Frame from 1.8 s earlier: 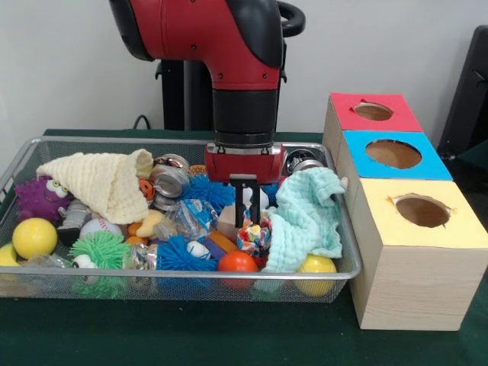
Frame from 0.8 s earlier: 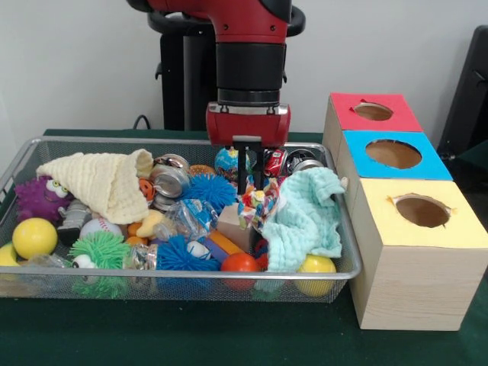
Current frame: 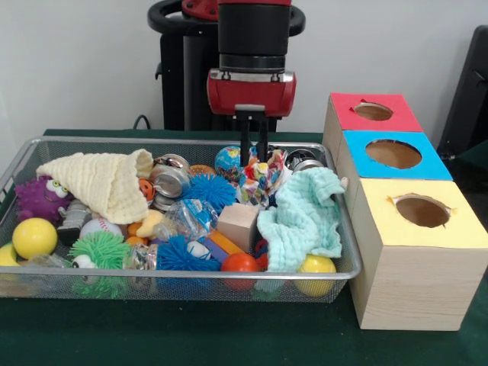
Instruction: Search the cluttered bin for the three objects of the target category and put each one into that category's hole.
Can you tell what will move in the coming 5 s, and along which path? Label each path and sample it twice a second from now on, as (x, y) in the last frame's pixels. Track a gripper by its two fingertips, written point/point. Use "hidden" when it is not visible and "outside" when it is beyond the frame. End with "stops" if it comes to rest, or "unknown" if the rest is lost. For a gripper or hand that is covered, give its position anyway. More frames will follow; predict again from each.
multicolored crumpled paper: (261, 178) (301, 159) (322, 153) (321, 153) (329, 148) (343, 145) (353, 145) (361, 150) (371, 153) (376, 154) (376, 153)
gripper: (250, 167)/(250, 167) (288, 151)/(288, 151) (308, 146)/(308, 146) (305, 146)/(305, 146) (315, 140)/(315, 140) (329, 137)/(329, 137) (340, 136)/(340, 136) (345, 142)/(345, 142) (363, 144)/(363, 144) (370, 143)/(370, 143) (366, 143)/(366, 143)

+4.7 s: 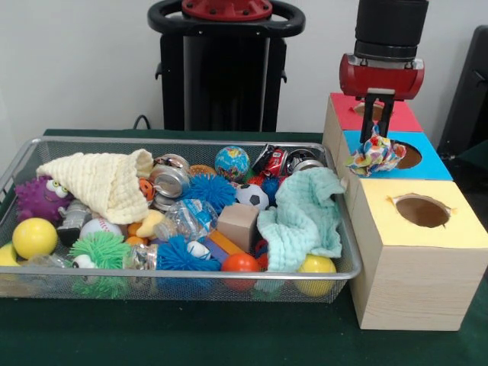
multicolored crumpled paper: (376, 154) (377, 153) (379, 145) (390, 141) (425, 143) (430, 152) (423, 165) (416, 177) (418, 185) (432, 200) (435, 204)
gripper: (367, 143)/(367, 143) (367, 143)/(367, 143) (369, 131)/(369, 131) (380, 128)/(380, 128) (416, 128)/(416, 128) (425, 135)/(425, 135) (412, 151)/(412, 151) (405, 164)/(405, 164) (406, 176)/(406, 176) (422, 190)/(422, 190) (427, 195)/(427, 195)

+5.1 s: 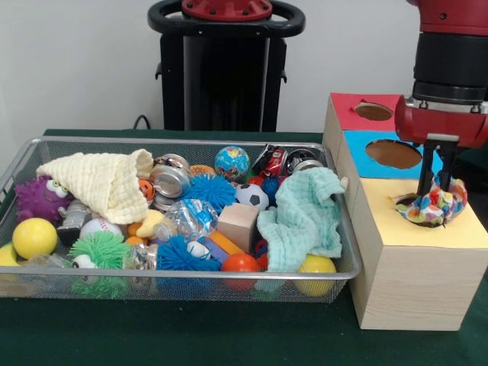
multicolored crumpled paper: (435, 204) (432, 204) (429, 206) (426, 208) (427, 210) (428, 209) (429, 209) (432, 205) (436, 200) (435, 198) (429, 198)
gripper: (426, 195)/(426, 195) (423, 196)/(423, 196) (420, 199)/(420, 199) (414, 206)/(414, 206) (412, 209)/(412, 209) (427, 211)/(401, 208) (426, 210)/(401, 207) (419, 199)/(419, 199) (427, 187)/(427, 187) (433, 188)/(398, 184) (425, 189)/(390, 184)

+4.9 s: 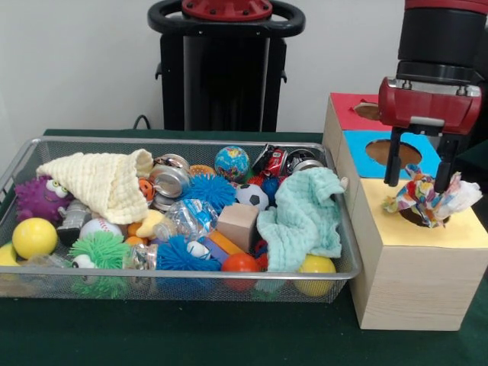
multicolored crumpled paper: (432, 197) (421, 201) (421, 201) (423, 201) (430, 203) stops
gripper: (427, 188)/(392, 183) (402, 187)/(402, 187) (402, 187)/(402, 187) (405, 187)/(405, 187) (417, 188)/(417, 188) (417, 193)/(417, 193) (414, 198)/(414, 198) (426, 203)/(394, 199) (426, 202)/(394, 198) (427, 195)/(393, 191) (438, 186)/(403, 183)

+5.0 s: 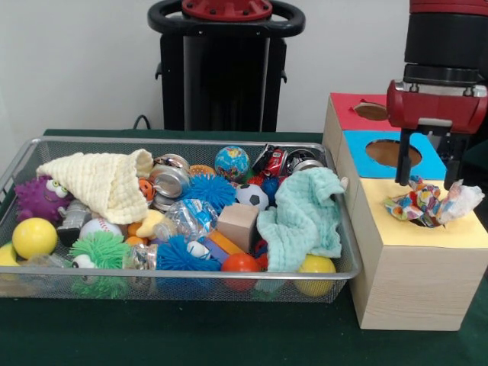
multicolored crumpled paper: (433, 202) (433, 202) (434, 201) (433, 202) (432, 202) (431, 203) (432, 205) (434, 215) stops
gripper: (438, 186)/(403, 183) (440, 182)/(405, 179) (420, 177)/(420, 177) (419, 173)/(419, 173) (419, 176)/(419, 176) (409, 184)/(409, 184) (411, 185)/(411, 185) (418, 202)/(418, 202) (420, 206)/(420, 206) stops

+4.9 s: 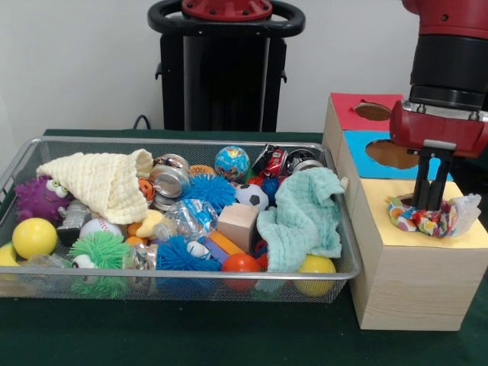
multicolored crumpled paper: (434, 217) (433, 216) (432, 215) (431, 211) (431, 206) stops
gripper: (419, 207)/(419, 207) (417, 206)/(417, 206) (416, 207)/(416, 207) (411, 203)/(411, 203) (407, 198)/(407, 198) (407, 197)/(407, 197) (405, 186)/(405, 186) (388, 156)/(388, 156) (385, 155)/(385, 155) (414, 139)/(414, 139) (438, 114)/(438, 114)

